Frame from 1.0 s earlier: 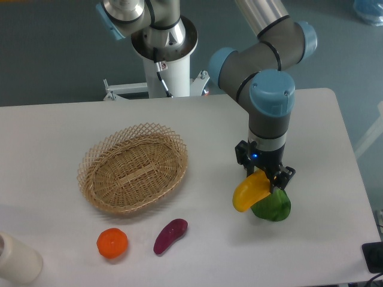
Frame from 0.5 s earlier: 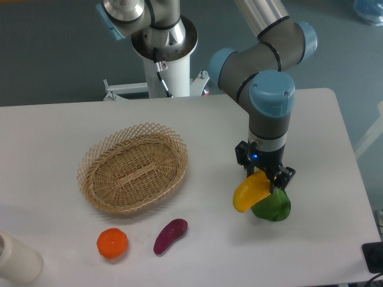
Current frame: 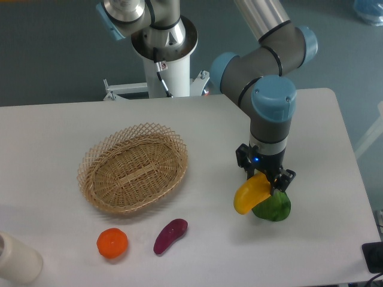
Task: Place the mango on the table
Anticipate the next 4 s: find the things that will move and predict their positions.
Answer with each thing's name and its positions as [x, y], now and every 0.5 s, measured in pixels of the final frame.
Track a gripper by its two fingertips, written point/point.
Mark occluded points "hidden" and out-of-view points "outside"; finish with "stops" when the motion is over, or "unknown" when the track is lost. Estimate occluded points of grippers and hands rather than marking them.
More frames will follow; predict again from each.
yellow mango: [253, 193] [250, 211] [238, 222] [227, 223] [230, 218] stops
gripper: [268, 190]/[255, 182] [270, 207]/[256, 200] [254, 217]/[240, 209] [241, 220]/[225, 211] [247, 220]/[219, 203] [250, 220]/[221, 202] [270, 210]/[238, 195] [288, 197]/[258, 177] [304, 182]/[275, 162]

